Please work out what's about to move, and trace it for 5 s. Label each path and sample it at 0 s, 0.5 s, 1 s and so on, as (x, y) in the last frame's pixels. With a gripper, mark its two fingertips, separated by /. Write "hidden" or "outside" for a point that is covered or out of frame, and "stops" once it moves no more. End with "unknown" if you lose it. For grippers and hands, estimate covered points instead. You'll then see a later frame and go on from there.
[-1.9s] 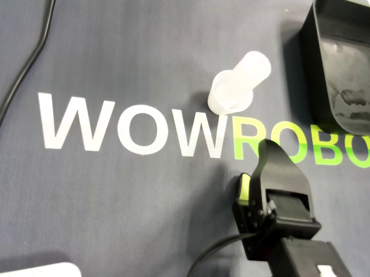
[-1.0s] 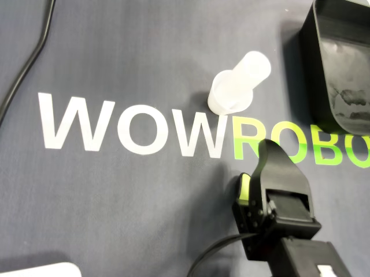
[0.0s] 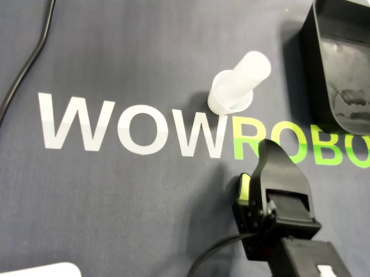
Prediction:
gripper: (248, 156)/(240, 175) (248, 156)/(240, 175) (247, 156)/(240, 175) (250, 154)/(242, 173) (264, 123)/(256, 143) (304, 16)/(318, 36) (246, 8)/(274, 13) (230, 36)/(257, 40) (216, 59)/(240, 61) (213, 66)/(229, 67) (219, 66)/(226, 67)

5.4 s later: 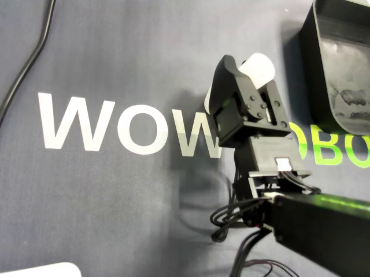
white plastic tube: (245, 80) (301, 40) hidden hidden hidden hidden (365, 5) (321, 41) (281, 62) (266, 57) (252, 59)
gripper: (222, 65)/(227, 66) (267, 16)/(271, 18) outside outside outside outside outside (287, 29)/(289, 33) (242, 44)/(247, 45) (239, 29)/(244, 30) (225, 42)/(232, 42)

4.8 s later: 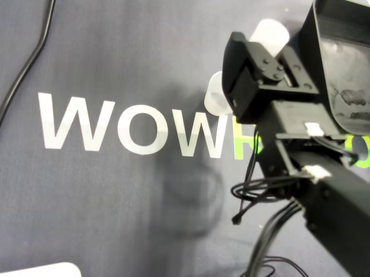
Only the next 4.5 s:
white plastic tube: (257, 53) (246, 69) (239, 78) stops
gripper: (231, 40)/(236, 41) (213, 41)/(233, 42) outside/(289, 6) (267, 109)/(261, 129) (247, 156)/(241, 177) stops

